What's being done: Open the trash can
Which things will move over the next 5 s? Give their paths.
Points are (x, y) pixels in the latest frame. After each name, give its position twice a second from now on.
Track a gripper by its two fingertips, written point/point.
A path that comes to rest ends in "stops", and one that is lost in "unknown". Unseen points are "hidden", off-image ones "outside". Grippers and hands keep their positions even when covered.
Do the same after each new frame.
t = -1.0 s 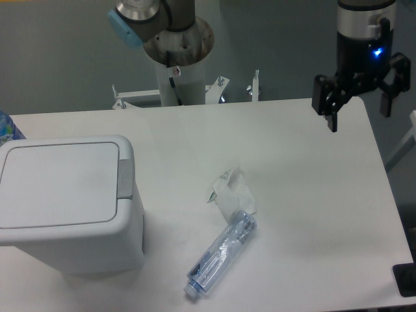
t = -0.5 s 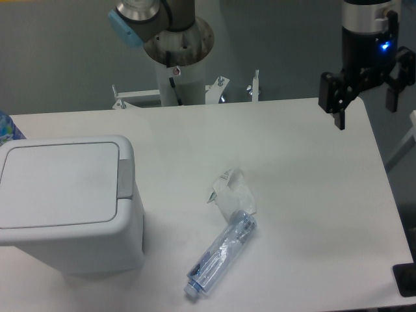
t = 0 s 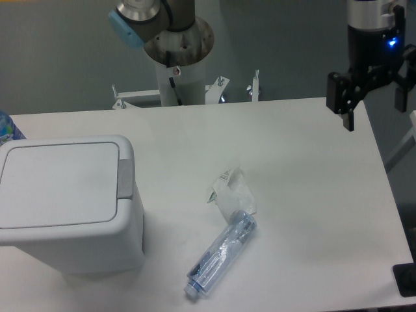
gripper: (402, 109)/(353, 128) (339, 144)/(294, 159) (280, 165)/(235, 178) (226, 175)/(181, 184) (209, 172)/(164, 179) (208, 173)/(162, 180) (193, 175)/(147, 181) (185, 175)/(139, 180) (179, 177)/(133, 181) stops

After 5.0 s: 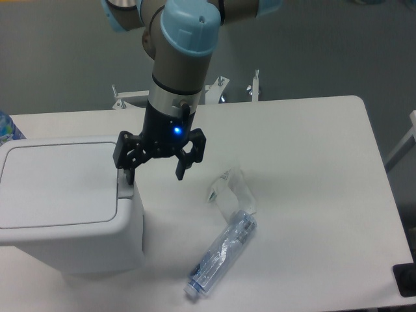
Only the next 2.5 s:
white trash can lid: (59, 185) (8, 164) (6, 174) stops
gripper: (177, 176)/(131, 181) (177, 177)/(131, 181) (177, 177)/(131, 181) (239, 165)/(189, 174) (355, 124)/(309, 142) (407, 93)/(358, 103)

